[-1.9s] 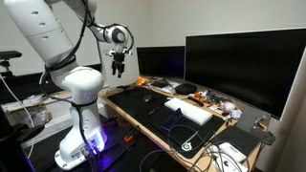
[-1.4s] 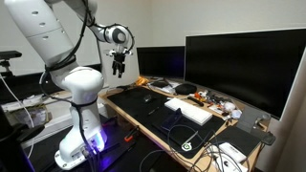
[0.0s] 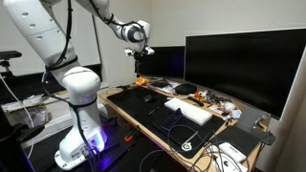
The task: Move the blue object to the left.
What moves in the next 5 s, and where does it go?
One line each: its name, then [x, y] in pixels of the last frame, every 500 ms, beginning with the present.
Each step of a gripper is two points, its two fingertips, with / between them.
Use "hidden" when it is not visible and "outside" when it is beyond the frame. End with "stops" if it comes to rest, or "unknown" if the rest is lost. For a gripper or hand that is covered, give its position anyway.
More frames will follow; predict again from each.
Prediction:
gripper: [138, 77]/[136, 73] [139, 77]/[137, 73] [140, 78]/[138, 73] [149, 77]/[147, 72] [157, 78]/[155, 73] [164, 83]/[161, 77] [170, 91]/[164, 86] [170, 91]/[164, 86] [172, 95]/[165, 91] [180, 101]/[171, 98] [181, 111]/[171, 107]

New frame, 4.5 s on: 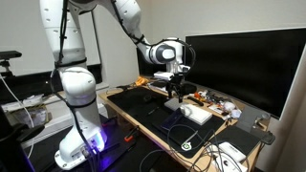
dark blue flat tray: [172, 120] [172, 120] [172, 120] [172, 120] [172, 120] [170, 118] [165, 113] [160, 108] [157, 105] stops
gripper: [180, 102]/[171, 98] [181, 111]/[171, 107] [181, 116]/[171, 112] [181, 117]/[171, 113] [180, 119]/[171, 116] [180, 117]/[173, 115] [174, 109]/[168, 107] [166, 100]/[160, 99] [159, 94]/[154, 92] [159, 94]/[154, 92] [161, 97]/[156, 95]

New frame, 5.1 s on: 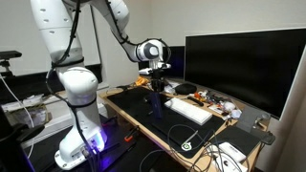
dark blue flat tray: [156, 105] [157, 104] [158, 103] [157, 97] [149, 93] [142, 89] [141, 89] [139, 89] [134, 88] [130, 87] [127, 88]
gripper: [161, 97]/[156, 96] [162, 97]/[159, 96] [162, 96]/[160, 95] [162, 90]/[160, 88] [155, 86]/[152, 84] [147, 82]/[144, 80] [147, 82]/[144, 80] [144, 83]/[141, 81] [139, 82]/[136, 80] [138, 82]/[135, 80] [134, 84]/[132, 82]

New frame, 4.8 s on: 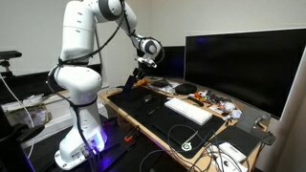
dark blue flat tray: [128, 87] [126, 89] [125, 90] [124, 91] [123, 91] [122, 89] [122, 91] [121, 93] [122, 93] stops
gripper: [136, 83]/[133, 81] [134, 85]/[131, 83] [133, 87]/[130, 85] [132, 87]/[130, 85] [130, 87]/[128, 85] [130, 87]/[128, 84] [130, 92]/[127, 89] [131, 93]/[128, 91] [132, 92]/[130, 90] [135, 90]/[131, 86] [135, 88]/[130, 83]

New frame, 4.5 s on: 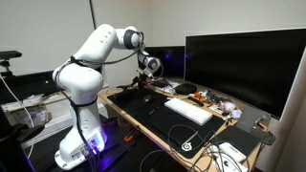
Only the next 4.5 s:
gripper: [135, 91]/[131, 86] [135, 88]/[131, 83] [133, 89]/[129, 85] [132, 92]/[129, 87] [131, 92]/[128, 87] [128, 88]/[126, 82] [131, 84]/[131, 77] [136, 83]/[138, 75] [139, 88]/[141, 82] [145, 91]/[142, 88]

